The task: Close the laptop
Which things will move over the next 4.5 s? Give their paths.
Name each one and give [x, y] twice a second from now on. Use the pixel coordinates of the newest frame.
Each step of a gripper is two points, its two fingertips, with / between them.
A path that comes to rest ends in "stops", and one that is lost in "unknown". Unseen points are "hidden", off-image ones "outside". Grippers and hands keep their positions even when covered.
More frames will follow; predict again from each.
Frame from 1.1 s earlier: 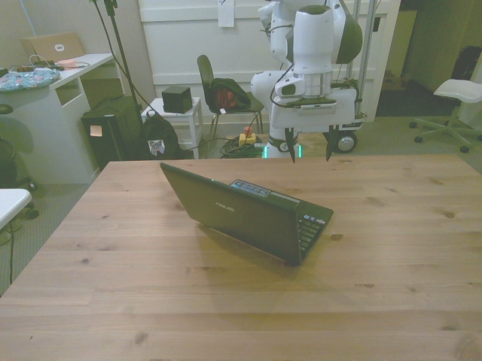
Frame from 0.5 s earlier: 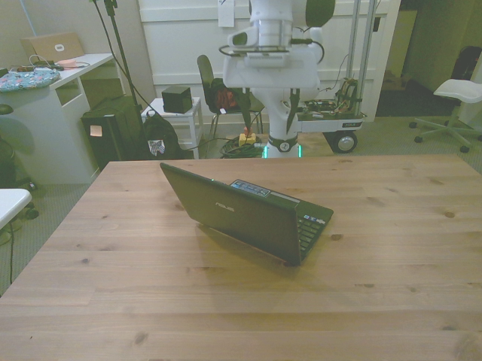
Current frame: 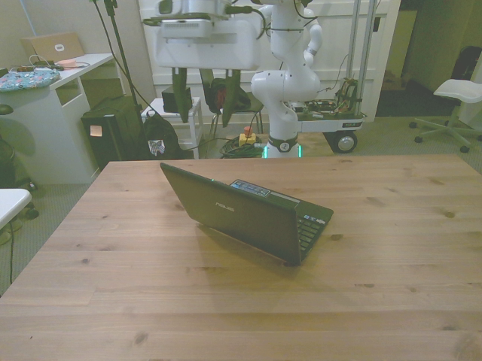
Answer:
black ASUS laptop: [247, 214] [247, 214] [247, 214] [247, 214] [247, 214] [247, 214] [247, 213] [251, 214] [257, 216] [262, 218]
gripper: [188, 120]/[224, 124] [153, 141]/[185, 146] [149, 176]/[181, 184] [178, 203]/[213, 212] [192, 205]/[224, 213] [201, 206]/[219, 211] [213, 208]/[220, 210] [260, 203]/[260, 203] [292, 182]/[292, 182] [278, 188]/[278, 188]

